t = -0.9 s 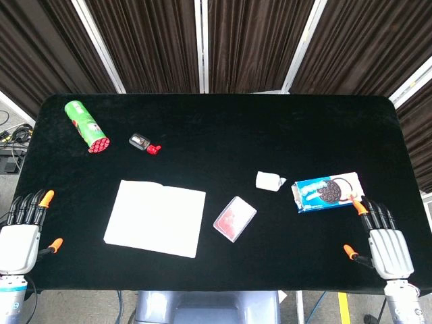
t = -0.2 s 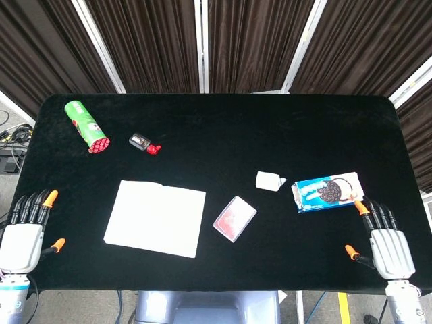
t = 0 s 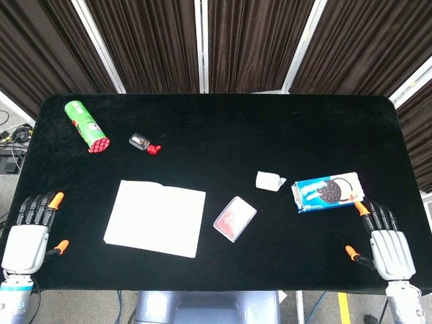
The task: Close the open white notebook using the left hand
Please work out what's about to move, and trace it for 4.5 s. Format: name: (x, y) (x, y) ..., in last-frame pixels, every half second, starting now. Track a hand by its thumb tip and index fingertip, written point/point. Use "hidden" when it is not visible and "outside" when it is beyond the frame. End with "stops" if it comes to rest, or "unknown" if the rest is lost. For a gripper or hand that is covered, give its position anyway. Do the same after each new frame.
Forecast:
white notebook: (157, 218) (157, 218) (157, 218) (157, 218) (159, 216) (161, 212) (173, 212) (178, 216) stops
left hand: (67, 242)/(62, 194) (94, 247)/(100, 205) (111, 247)/(123, 209) (119, 246)/(132, 211) (123, 242)/(135, 210) (127, 237)/(140, 206) (147, 234)/(163, 202) (150, 232)/(165, 201) (126, 233)/(135, 197) (92, 236)/(94, 192)

